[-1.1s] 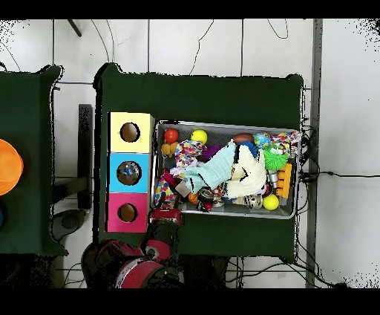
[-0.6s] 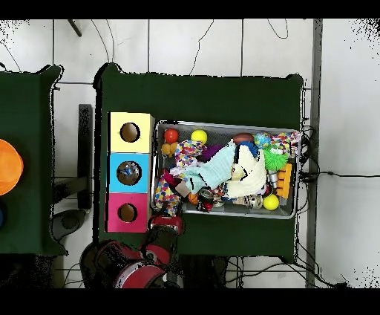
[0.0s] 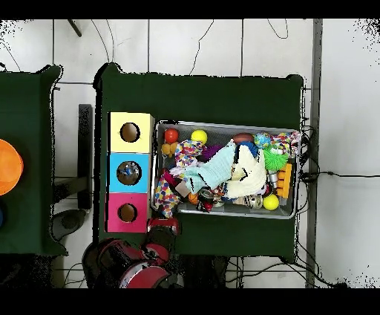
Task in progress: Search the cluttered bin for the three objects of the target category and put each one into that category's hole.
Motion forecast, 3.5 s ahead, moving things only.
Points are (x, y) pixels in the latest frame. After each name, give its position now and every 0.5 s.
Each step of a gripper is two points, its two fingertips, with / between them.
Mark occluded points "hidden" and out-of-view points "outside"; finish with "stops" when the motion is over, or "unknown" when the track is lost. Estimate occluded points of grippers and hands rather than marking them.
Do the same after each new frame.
gripper: (164, 206)/(175, 206) (161, 204)/(172, 203) (166, 203)/(168, 203) (167, 203)/(167, 203) (163, 203)/(173, 202) (161, 200)/(172, 199) (166, 199)/(177, 198) (181, 206)/(192, 206)

